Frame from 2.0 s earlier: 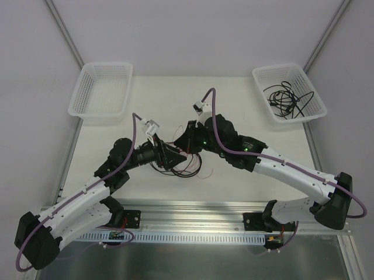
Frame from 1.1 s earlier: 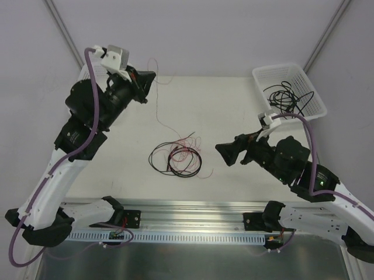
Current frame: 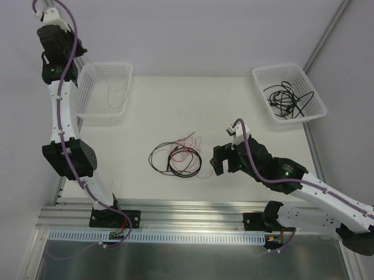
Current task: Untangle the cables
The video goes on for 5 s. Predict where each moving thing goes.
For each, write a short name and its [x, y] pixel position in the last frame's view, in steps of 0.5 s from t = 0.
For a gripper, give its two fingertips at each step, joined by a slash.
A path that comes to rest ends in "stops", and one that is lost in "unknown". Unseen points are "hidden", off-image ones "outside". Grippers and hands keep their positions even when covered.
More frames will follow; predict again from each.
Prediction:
thin pink wire: [108, 87] [107, 102] [106, 103] [106, 103] [106, 103] [106, 103] hidden [106, 103] stops
thin pink wire: [186, 150] [186, 150] [186, 150] [186, 150] [186, 150] [188, 142] [198, 116] [186, 120] [140, 53] [127, 56] [114, 70]
thin pink wire: [183, 152] [183, 152] [183, 152] [183, 152] [183, 151] [184, 149] [186, 141] stops
robot's left gripper: [79, 40]/[80, 40] [91, 91]/[107, 84] [144, 121]/[161, 120] [172, 146]/[180, 152] [178, 144]/[182, 147] [180, 130]/[180, 130] [183, 108]/[184, 109] [178, 110]/[179, 110] [118, 34]/[119, 35] [105, 29]/[106, 30] [87, 37]/[88, 36]
robot's right gripper: [211, 161]/[231, 152] [211, 161]/[231, 152] [209, 162]/[229, 156] [208, 169]/[227, 166] [209, 168]/[228, 165] [208, 168]/[227, 165] [207, 161]/[226, 157] [204, 159]/[222, 154] [207, 160]/[225, 155] [210, 163]/[228, 157] [209, 167]/[227, 160]

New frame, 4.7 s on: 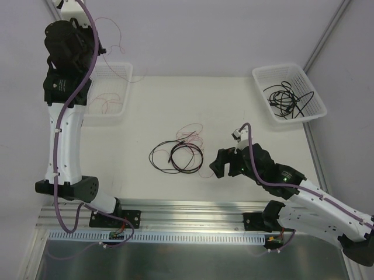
thin pink wire: [119, 54] [111, 82] [106, 99] [106, 99] [106, 99] [106, 99] [106, 99] [106, 99] [106, 99] hidden hidden
thin pink wire: [187, 140] [187, 140] [187, 140] [187, 140] [187, 140] [187, 140] [183, 135] [173, 116] [173, 109] [181, 118] [180, 120]
thin pink wire: [193, 150] [193, 150] [193, 150] [193, 150] [193, 150] [193, 150] [192, 149] [183, 148] [179, 156] [182, 164] [182, 165]
robot's left gripper: [95, 31]/[96, 31] [92, 52]/[93, 52] [99, 92]/[118, 87] [149, 139]/[166, 140] [164, 150]/[179, 151] [178, 131]/[186, 134] [178, 136]/[178, 136] [161, 73]/[162, 74] [162, 74]/[162, 74] [162, 89]/[162, 89] [163, 93]/[163, 93]
robot's right gripper: [211, 165]/[228, 159] [206, 169]/[224, 162] [205, 170]/[223, 163] [206, 168]/[224, 164] [208, 169]/[226, 166] [212, 169]/[229, 165] [212, 170]/[229, 165] [212, 169]/[229, 165] [210, 168]/[226, 163] [187, 149]/[201, 144] [182, 138]/[192, 138]

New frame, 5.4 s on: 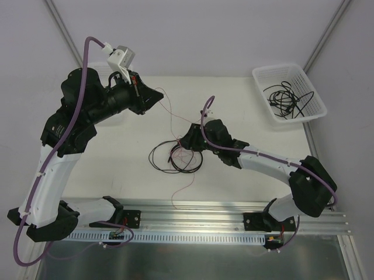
thin pink wire: [180, 121] [158, 111] [132, 118] [110, 110] [133, 81] [114, 68] [111, 100] [117, 105] stops
thin pink wire: [182, 165] [213, 146] [267, 137] [241, 159] [234, 167] stops
robot's left gripper: [163, 94]/[163, 94] [119, 83]/[120, 83] [76, 85]/[77, 84] [95, 80]/[96, 79] [96, 36]/[97, 36] [73, 9]/[74, 8] [87, 67]/[89, 66] [91, 98]/[109, 87] [124, 121]/[137, 111] [130, 118]/[136, 112] [132, 108]/[133, 107]
robot's right gripper: [178, 142]/[184, 142] [228, 126]/[228, 126] [274, 113]/[274, 113] [246, 138]/[248, 139] [228, 154]/[244, 156] [228, 156]/[245, 157] [225, 159]/[241, 160] [224, 160]/[241, 160] [226, 161]/[242, 161] stops

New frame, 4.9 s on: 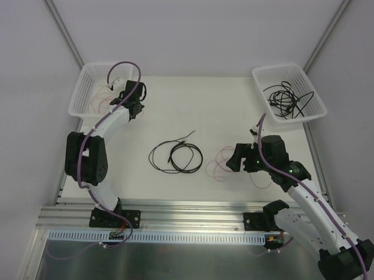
thin pink wire: [117, 104] hidden [109, 103] stops
thin pink wire: [234, 167] [234, 167] [234, 167] [234, 167] [234, 167] [234, 167] [227, 167] [208, 170] [202, 168] [197, 165] [192, 156]
robot's left gripper: [133, 110]/[134, 110] [97, 77]/[100, 76] [100, 99]/[120, 92] [147, 145]/[165, 142] [193, 163]/[210, 163] [209, 173]/[211, 173] [205, 154]/[205, 154] [191, 147]/[191, 148] [182, 141]/[182, 141] [172, 137]/[172, 137] [144, 131]/[145, 131]
robot's right gripper: [227, 163]/[243, 162] [228, 164]/[245, 163] [234, 165]/[251, 165] [237, 169]/[251, 172] [238, 167]/[253, 171] [238, 169]/[254, 173] [237, 168]/[252, 172] [228, 175]/[241, 176] [215, 187]/[226, 183] [212, 189]/[216, 187] [233, 173]/[233, 173]

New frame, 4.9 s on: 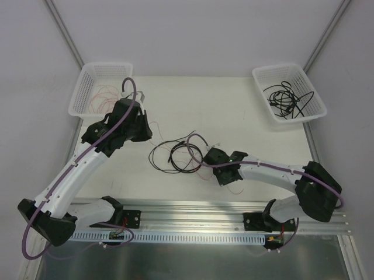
thin pink wire: [192, 162] [191, 140] [183, 139] [155, 103] [130, 82] [113, 94] [109, 104] stops
robot's left gripper: [151, 133]/[152, 133] [128, 126]/[129, 126] [134, 115]/[135, 115] [135, 54]/[136, 54] [97, 12]/[98, 12] [55, 12]/[56, 12] [81, 84]/[99, 76] [113, 120]/[126, 112] [118, 121]/[125, 115] [121, 121]/[123, 119] [123, 120]/[123, 120]
robot's right gripper: [225, 180]/[225, 180] [258, 140]/[258, 140] [233, 158]/[233, 158] [214, 163]/[227, 162] [218, 164]/[233, 161] [217, 165]/[231, 162] [215, 166]/[229, 163] [217, 169]/[231, 166] stops

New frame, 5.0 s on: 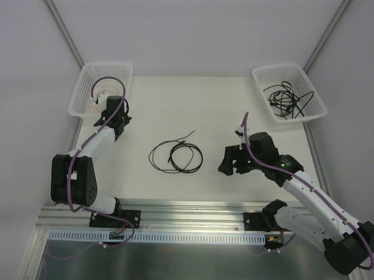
thick coiled black cable: [186, 157] [186, 157] [186, 157] [186, 157] [186, 157] [188, 155] [199, 142] [255, 107] [284, 92] [283, 99] [283, 102]
thin looped black cable: [171, 154] [171, 154] [171, 154] [171, 154] [171, 154] [172, 155] [176, 160] stops
robot's left gripper: [122, 119]/[123, 118] [94, 78]/[98, 75] [109, 115]/[126, 105] [141, 166]/[154, 160] [141, 170]/[153, 163] [142, 172]/[154, 165] [143, 172]/[155, 165] [137, 153]/[155, 150] [125, 152]/[145, 150] [124, 152]/[144, 150] [111, 153]/[131, 146]
robot's right gripper: [219, 169]/[233, 165] [219, 169]/[234, 166] [215, 172]/[229, 168] [188, 164]/[196, 160] [171, 167]/[177, 163] [180, 172]/[180, 172] [189, 148]/[189, 148] [254, 101]/[254, 101] [280, 79]/[287, 81] [240, 98]/[259, 99] [181, 170]/[192, 158]

